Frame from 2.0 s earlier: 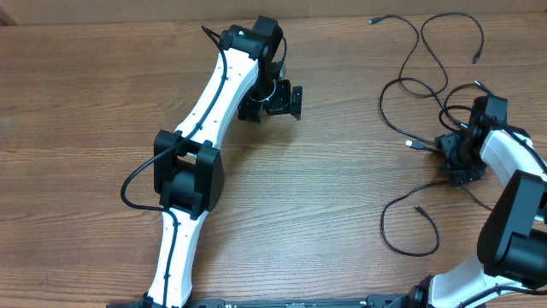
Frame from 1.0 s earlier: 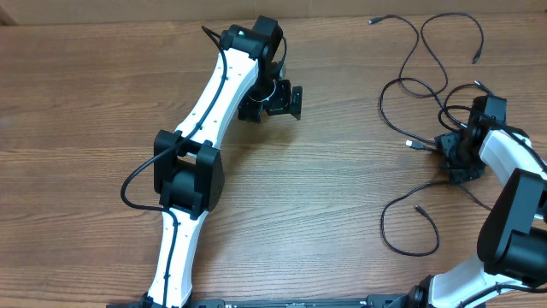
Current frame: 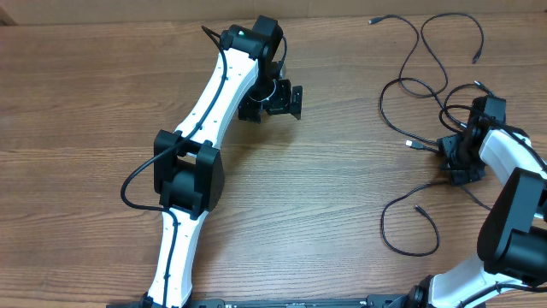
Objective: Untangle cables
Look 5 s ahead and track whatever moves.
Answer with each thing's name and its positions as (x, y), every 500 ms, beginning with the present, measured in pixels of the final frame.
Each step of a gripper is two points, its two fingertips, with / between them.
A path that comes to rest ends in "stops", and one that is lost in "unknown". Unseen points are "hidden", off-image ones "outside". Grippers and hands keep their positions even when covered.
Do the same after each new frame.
black USB cable: (444, 198) (443, 198) (443, 199) (443, 199) (444, 202) (444, 205) (445, 210) (445, 213) (445, 212) (444, 209) (444, 207)
robot's right gripper: (444, 153)/(452, 178) (446, 154)/(455, 178) (444, 158)/(451, 173) (438, 161)/(438, 162) (430, 169)/(430, 169) (435, 171)/(437, 177) (437, 167)/(447, 192) (426, 179)/(448, 215) (409, 168)/(430, 203) (408, 162)/(426, 197) (410, 157)/(426, 191)

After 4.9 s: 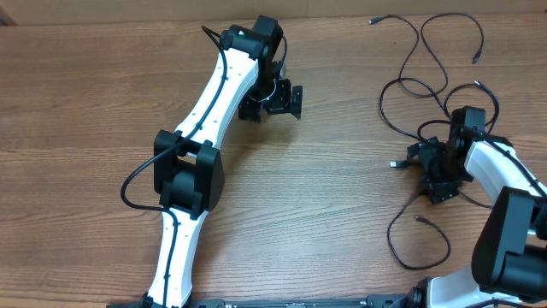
robot's left gripper: (262, 120)/(299, 116) (262, 120)/(299, 116) (262, 120)/(299, 116) (261, 121)/(299, 116) (261, 121)/(299, 117) (261, 121)/(299, 117) (261, 121)/(299, 117) (262, 120)/(299, 116) (270, 123)/(306, 117) (238, 96)/(286, 95) (171, 134)/(229, 134)
robot's right gripper: (409, 159)/(426, 193) (417, 160)/(434, 194) (423, 161)/(440, 195) (424, 168)/(435, 186) (425, 174)/(427, 178) (423, 176)/(424, 177) (418, 161)/(428, 192) (405, 156)/(429, 193) (405, 166)/(435, 201) (416, 163)/(451, 196) (415, 161)/(451, 194)

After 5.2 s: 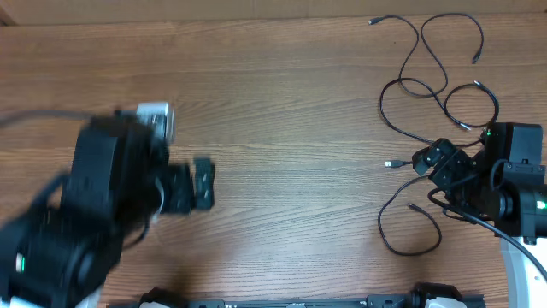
robot's left gripper: (155, 167)/(212, 165) (150, 208)/(202, 205) stops
robot's right gripper: (416, 160)/(451, 192) (417, 152)/(452, 184) (418, 150)/(452, 182) (417, 150)/(452, 182) (417, 150)/(452, 182) (429, 138)/(465, 167) (395, 162)/(437, 161) (390, 175)/(435, 166) (394, 171)/(440, 165) stops

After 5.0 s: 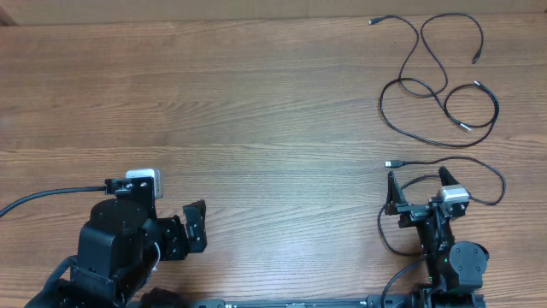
robot's left gripper: (150, 208)/(202, 204) (150, 208)/(202, 204) (150, 208)/(202, 204) (149, 213)/(201, 209) (141, 189)/(195, 193) (149, 167)/(201, 179) (150, 170)/(200, 178) (144, 170)/(194, 174) (150, 176)/(196, 178) (150, 181)/(194, 180) (149, 181)/(195, 181)

